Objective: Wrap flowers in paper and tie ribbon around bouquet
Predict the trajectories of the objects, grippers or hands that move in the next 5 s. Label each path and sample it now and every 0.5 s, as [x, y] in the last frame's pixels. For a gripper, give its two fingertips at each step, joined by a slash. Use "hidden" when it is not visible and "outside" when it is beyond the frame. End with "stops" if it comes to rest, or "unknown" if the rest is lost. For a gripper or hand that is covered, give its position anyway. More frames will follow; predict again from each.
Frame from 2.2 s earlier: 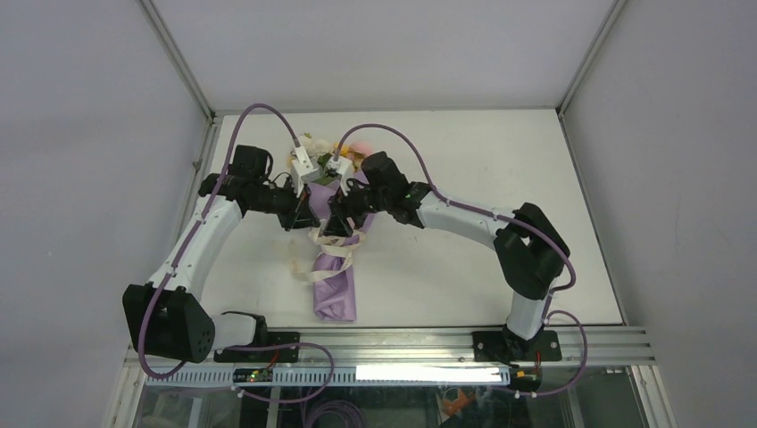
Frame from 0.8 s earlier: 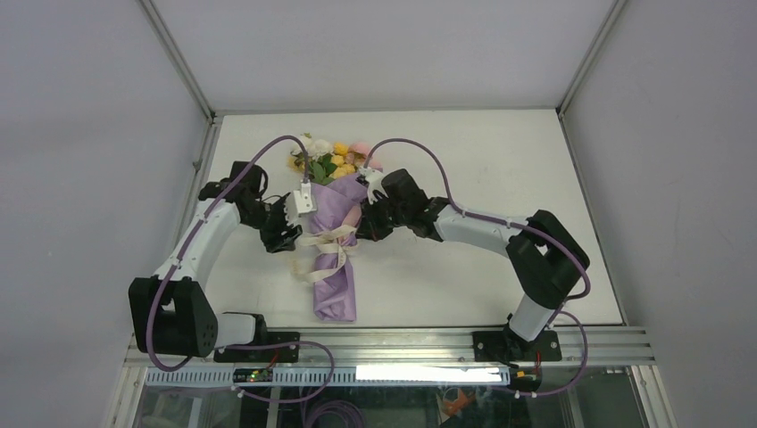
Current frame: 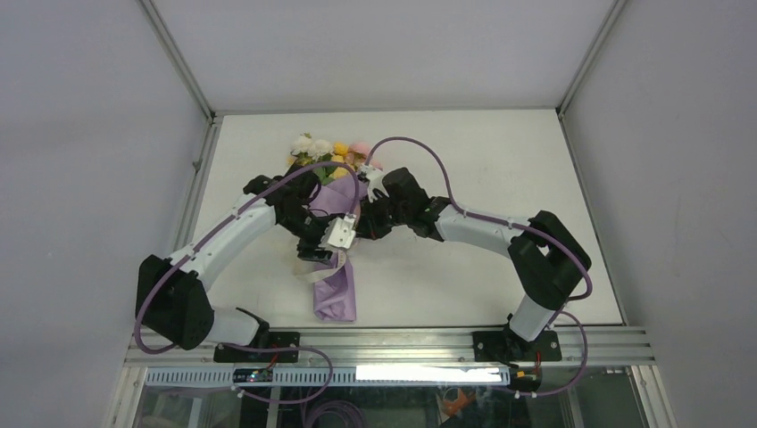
robot's left gripper: [340, 244]/[331, 263] [343, 249]/[341, 252] [336, 231]/[336, 232] [345, 230]/[345, 230] [346, 230]/[346, 230] [346, 232]/[346, 232] [345, 232]/[345, 233] [345, 232]/[345, 233] [329, 224]/[335, 246] [307, 231]/[309, 260] [313, 243]/[313, 245]
robot's right gripper: [354, 234]/[354, 234] [353, 232]/[353, 232] [351, 236]/[351, 236] [355, 238]/[362, 234] [381, 211]/[384, 210] [347, 235]/[349, 235] [345, 238]/[350, 236] [343, 236]/[347, 234] [347, 238]/[347, 238] stops

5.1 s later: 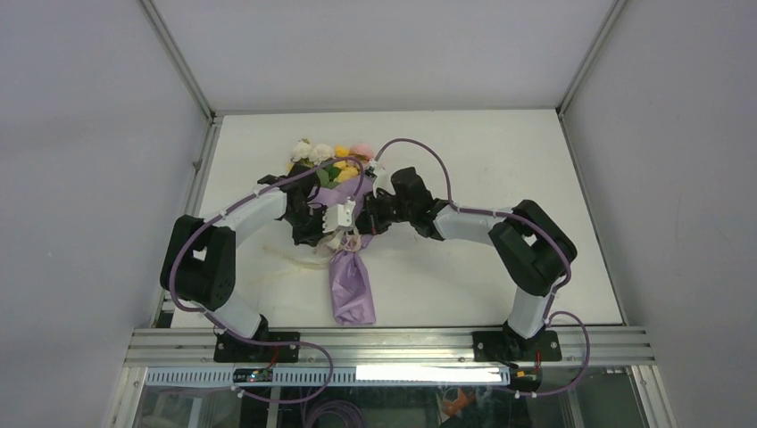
flower bouquet in purple paper: [344, 220] [342, 219] [331, 209] [326, 205] [325, 205] [341, 211] [351, 212] stops
cream ribbon: [323, 249] [322, 245] [326, 241] [330, 238] [336, 238] [358, 241] [363, 241] [356, 244] stops
robot's left gripper: [315, 244]/[315, 245] [294, 238]/[294, 238] [276, 230]/[276, 230] [278, 202]/[283, 211] [293, 241]/[293, 249] [351, 250]/[350, 264] [319, 224]/[323, 247] [323, 219]/[327, 242] [328, 224]/[329, 225] [326, 214]/[327, 217] [322, 210]/[324, 226]
robot's right gripper: [349, 231]/[349, 231] [368, 220]/[368, 220] [405, 239]/[405, 239] [399, 241]/[408, 239] [344, 198]/[354, 194] [365, 194]/[375, 194] [373, 216]/[382, 214] [354, 246]/[358, 233] [350, 250]/[346, 232] [366, 262]/[358, 246] [367, 264]/[359, 248]

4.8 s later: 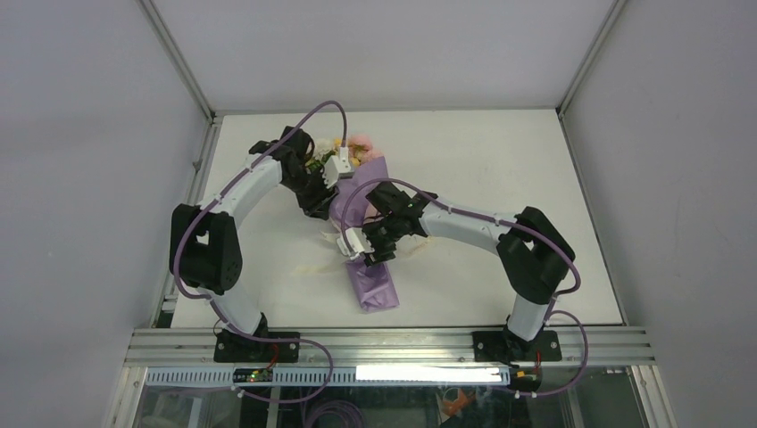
cream ribbon: [356, 247] [358, 247] [361, 247] [363, 248] [364, 248] [362, 249] [361, 249] [357, 246] [345, 244] stops
robot's left gripper: [325, 209]/[328, 218] [327, 245]/[324, 259] [342, 242]/[337, 252] [337, 248]/[331, 259] [335, 238]/[328, 250] [333, 214]/[330, 229] [338, 228]/[332, 250] [336, 230]/[336, 231] [346, 217]/[346, 219] stops
robot's right gripper: [368, 264]/[359, 249] [365, 264]/[358, 247] [379, 262]/[377, 245] [373, 236]/[375, 217] [367, 226]/[372, 213] [359, 222]/[366, 213] [359, 222]/[365, 213] [361, 233]/[366, 222] [354, 230]/[361, 214] [344, 222]/[350, 208] [342, 226]/[347, 213]

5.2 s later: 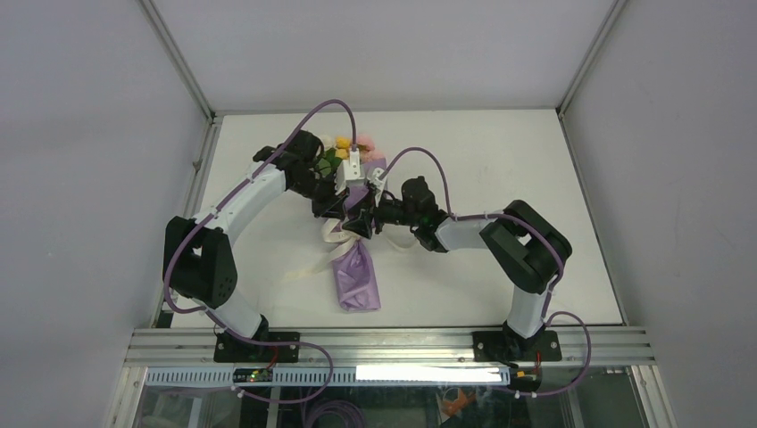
flower bouquet in purple paper: [349, 213] [349, 212] [350, 208] [350, 206] [352, 204] [352, 203] stops
cream ribbon: [341, 242] [342, 242] [351, 239] [357, 237] [357, 235] [357, 234] [357, 235] [357, 236] [357, 234] [357, 230] [361, 227]
robot's left gripper: [346, 216]/[347, 218] [346, 215]/[346, 217] [339, 202]/[339, 225] [329, 243]/[324, 256] [339, 232]/[331, 249] [342, 219]/[334, 241] [351, 222]/[345, 237] [350, 219]/[349, 222] [339, 230]/[339, 230] [300, 247]/[300, 248] [294, 257]/[294, 257]
robot's right gripper: [341, 225]/[347, 212] [344, 219]/[345, 218] [351, 211]/[351, 211] [355, 208]/[355, 208] [357, 206]/[357, 206] [357, 205]/[357, 205] [357, 205]/[357, 205] [358, 206]/[358, 206] [361, 205]/[361, 205] [362, 209]/[364, 207] [388, 192]/[408, 182]

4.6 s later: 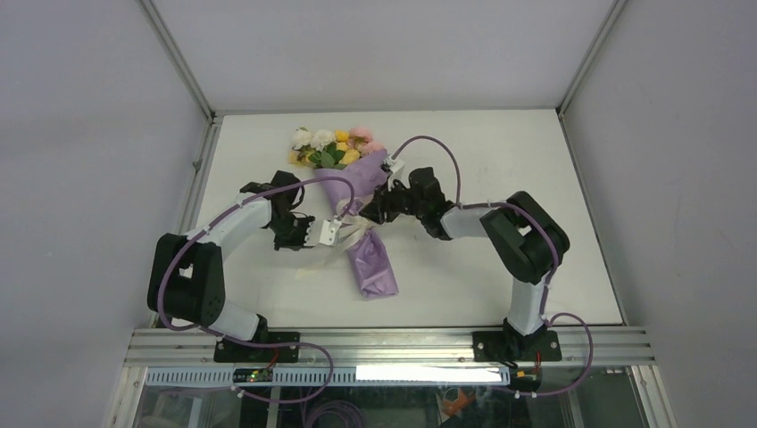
flower bouquet in purple paper: [354, 202] [357, 199] [360, 196] [360, 196] [360, 196] [360, 196] [362, 197] [368, 198] stops
robot's left gripper: [298, 249]/[298, 250] [293, 257]/[293, 258] [285, 267]/[285, 267] [285, 266]/[285, 267] [286, 264]/[285, 269] [332, 195]/[326, 229] [354, 198]/[339, 229] [358, 195]/[343, 227] [361, 211]/[348, 232] [366, 208]/[350, 235] [364, 213]/[364, 214]
robot's right gripper: [360, 211]/[366, 206] [391, 191]/[411, 183] [409, 196]/[431, 211] [397, 206]/[414, 222] [402, 214]/[402, 214] stops

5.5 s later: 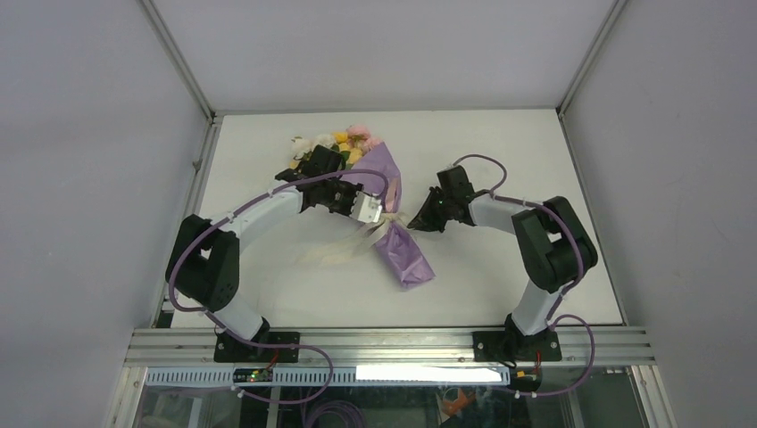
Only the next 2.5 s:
flower bouquet in purple paper: [369, 199] [358, 189] [353, 187] [351, 192] [349, 199] [349, 201]
cream ribbon: [367, 232] [355, 221] [354, 222] [354, 226] [357, 233] [357, 234]
robot's left gripper: [362, 204]/[362, 204] [356, 188]/[356, 188] [342, 187]/[342, 188] [338, 188]/[338, 189] [330, 176]/[330, 210] [256, 190]/[288, 211]
robot's right gripper: [409, 226]/[409, 226] [414, 242]/[414, 242] [413, 256]/[413, 256] [413, 262]/[413, 262] [395, 226]/[422, 232] [496, 148]/[526, 164]

